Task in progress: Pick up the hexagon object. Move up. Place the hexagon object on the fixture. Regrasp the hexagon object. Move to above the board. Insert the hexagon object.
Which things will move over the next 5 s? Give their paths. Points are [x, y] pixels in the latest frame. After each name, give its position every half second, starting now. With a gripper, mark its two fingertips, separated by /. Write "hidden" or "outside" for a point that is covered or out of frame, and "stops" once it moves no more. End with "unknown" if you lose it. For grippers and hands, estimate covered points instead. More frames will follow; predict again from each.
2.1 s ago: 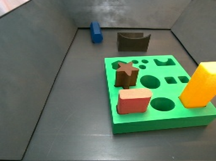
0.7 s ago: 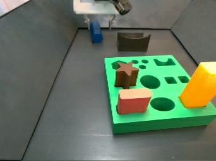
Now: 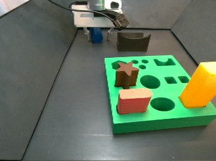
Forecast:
blue hexagonal prism: [96, 32] [98, 32] [98, 33] [98, 30] [98, 22] [98, 11] [98, 2] [102, 1] [113, 2] [124, 4] [131, 4]
gripper: [108, 40]/[91, 40] [103, 40]/[95, 40] [103, 41]/[95, 41] [103, 38]/[96, 39] [103, 29]/[95, 30] [104, 19]/[95, 19] [103, 5]/[94, 5] [108, 3]/[98, 4] [120, 8]/[109, 8] [130, 9]/[120, 10] [141, 7]/[130, 8]

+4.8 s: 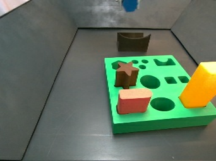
blue hexagonal prism: [130, 4] [134, 4] [135, 6] [134, 9] [134, 15] [134, 22] [134, 27] [134, 32] stops
gripper: [135, 9]/[125, 10] [145, 7]/[134, 8] [145, 7]/[134, 7] [145, 6]/[133, 6] [143, 14]/[132, 13] [141, 31]/[131, 30] [145, 38]/[126, 37] [150, 26]/[127, 25] [154, 8]/[129, 7] outside outside

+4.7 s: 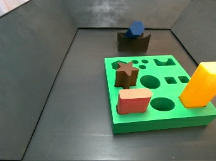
blue hexagonal prism: [134, 33] [134, 33] [134, 33] [134, 33] [134, 33] [134, 33] [134, 33] [134, 33] [134, 26] [135, 15] [136, 4]
gripper: outside outside outside outside outside outside [153, 4]/[128, 3] [149, 22]/[127, 22] [143, 34]/[130, 34] [142, 22]/[132, 22] [145, 3]/[134, 3]

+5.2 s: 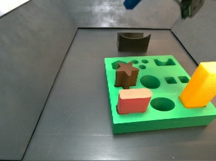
blue hexagonal prism: [134, 0] [128, 0] [118, 1] [111, 2] [109, 3] [115, 9] [121, 21] [124, 35] [126, 43] [127, 46] [127, 49]
gripper: outside outside outside outside outside outside [131, 14]/[115, 11] [135, 30]/[119, 26] [135, 34]/[121, 30] [134, 44]/[121, 40] [135, 46]/[121, 42]

